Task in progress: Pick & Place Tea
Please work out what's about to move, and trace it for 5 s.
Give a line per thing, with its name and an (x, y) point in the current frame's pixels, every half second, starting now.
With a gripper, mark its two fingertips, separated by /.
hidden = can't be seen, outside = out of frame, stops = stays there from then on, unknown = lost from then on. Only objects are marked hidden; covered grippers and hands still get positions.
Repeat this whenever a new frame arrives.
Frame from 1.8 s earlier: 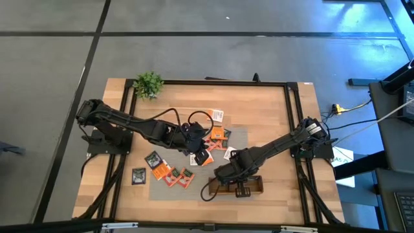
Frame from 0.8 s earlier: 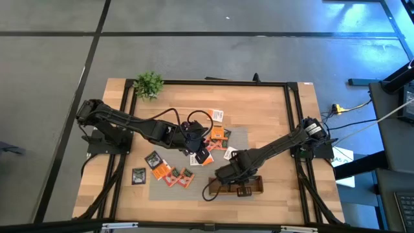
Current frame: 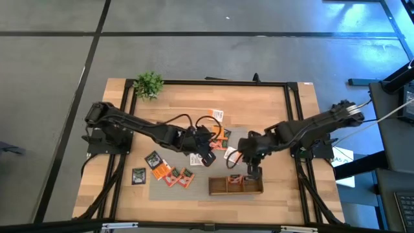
robot's left gripper: (211, 144)/(214, 148) (210, 148)/(212, 152) (207, 144)/(210, 148) (222, 149)/(225, 152) (225, 148)/(228, 151) (226, 147)/(229, 150) (226, 149)/(229, 151) (225, 152)/(229, 153) (227, 153)/(230, 154) (226, 158)/(229, 160) (229, 153)/(232, 154)
robot's right gripper: (242, 162)/(243, 160) (239, 157)/(239, 155) (231, 157)/(232, 155) (234, 157)/(236, 151) (239, 156)/(240, 150) (240, 159)/(241, 153) stops

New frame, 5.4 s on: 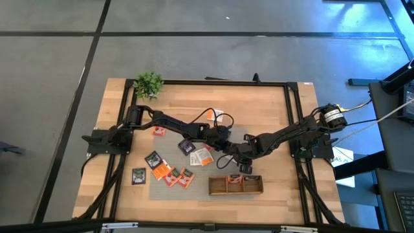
white and orange tea packet: (233, 155) (234, 156) (234, 156) (236, 157) (236, 159) (232, 164) (222, 173) (218, 180) stops
robot's left gripper: (229, 150)/(233, 151) (230, 153)/(231, 153) (230, 153)/(230, 153) (232, 150)/(232, 150) (232, 148)/(232, 148) (230, 162)/(230, 162) (220, 173)/(220, 173) (216, 180)/(216, 180) (218, 177)/(218, 177) stops
robot's right gripper: (240, 160)/(241, 154) (240, 160)/(241, 154) (239, 159)/(240, 153) (241, 157)/(241, 151) (244, 148)/(245, 142) (253, 143)/(254, 137) (248, 144)/(250, 138) (244, 147)/(245, 141) stops

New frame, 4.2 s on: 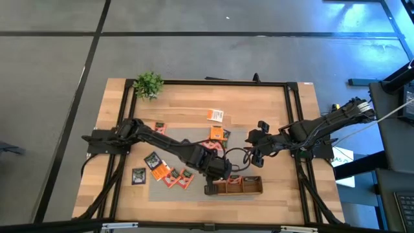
robot's left gripper: (218, 176)/(218, 176) (218, 177)/(218, 177) (217, 176)/(217, 176) (217, 175)/(217, 176) (217, 173)/(217, 175) (217, 163)/(217, 166) (213, 142)/(213, 145) (210, 134)/(211, 136) (207, 127)/(207, 129) (210, 112)/(210, 112) (208, 116)/(208, 116)
robot's right gripper: (244, 148)/(245, 142) (245, 148)/(246, 141) (245, 148)/(246, 142) (245, 148)/(246, 142) (245, 148)/(246, 141) (245, 148)/(246, 141) (243, 147)/(245, 141) (233, 131)/(235, 125) (228, 124)/(231, 119) (227, 114)/(231, 111) (223, 117)/(227, 114)

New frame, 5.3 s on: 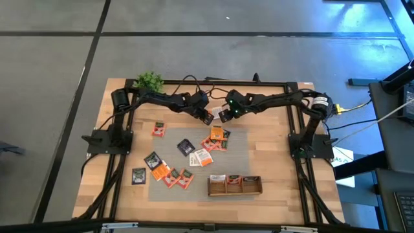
white and orange tea packet: (215, 113) (214, 114) (214, 114) (213, 114) (213, 114) (213, 114) (213, 114) (213, 114) (214, 115) (226, 116) (229, 150)
robot's left gripper: (209, 117)/(209, 117) (209, 117)/(209, 117) (209, 117)/(209, 117) (208, 119)/(208, 119) (209, 119)/(209, 119) (208, 119)/(208, 120) (208, 120)/(208, 120) (207, 120)/(207, 120) (206, 117)/(206, 117) (207, 105)/(207, 105) (205, 111)/(205, 111)
robot's right gripper: (224, 116)/(228, 115) (221, 115)/(225, 114) (217, 117)/(221, 117) (218, 117)/(221, 116) (218, 116)/(221, 116) (216, 115)/(220, 114) (216, 115)/(220, 114) (217, 115)/(219, 114) (218, 110)/(218, 110) (232, 116)/(232, 116) (237, 151)/(237, 151)

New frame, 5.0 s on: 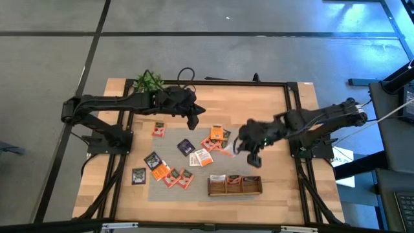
white and orange tea packet: (229, 150) (221, 177) (218, 180) stops
robot's left gripper: (205, 111)/(205, 111) (205, 127)/(205, 128) (203, 139)/(203, 139) (203, 140)/(203, 140) (204, 142)/(204, 142) (205, 144)/(205, 145) (205, 146)/(205, 146) (209, 139)/(209, 139) (212, 130)/(212, 130) (215, 131)/(215, 131) (214, 133)/(214, 133)
robot's right gripper: (237, 151)/(237, 151) (227, 180)/(227, 180) (225, 179)/(225, 179) (225, 178)/(225, 178) (225, 178)/(225, 178) (225, 179)/(225, 177) (228, 168)/(228, 165) (226, 146)/(227, 143) (221, 139)/(221, 136) stops

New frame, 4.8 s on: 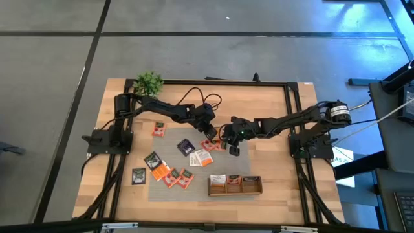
orange tea packet: (217, 133) (217, 134) (216, 135) (216, 135) (216, 135) (216, 135) (216, 134) (222, 120) (238, 96) (240, 95) (230, 101)
robot's left gripper: (214, 133)/(214, 133) (214, 134)/(214, 134) (214, 134)/(214, 134) (214, 134)/(214, 134) (214, 134)/(214, 134) (214, 134)/(214, 134) (216, 127)/(216, 127) (215, 107)/(215, 107) (223, 106)/(223, 106) (222, 104)/(222, 104) (218, 104)/(217, 107)
robot's right gripper: (221, 140)/(221, 137) (221, 141)/(221, 133) (221, 141)/(219, 133) (220, 139)/(218, 132) (219, 138)/(218, 133) (218, 139)/(218, 138) (217, 133)/(217, 133) (226, 121)/(226, 121) (253, 92)/(253, 92) (253, 101)/(253, 100) (236, 105)/(236, 105)

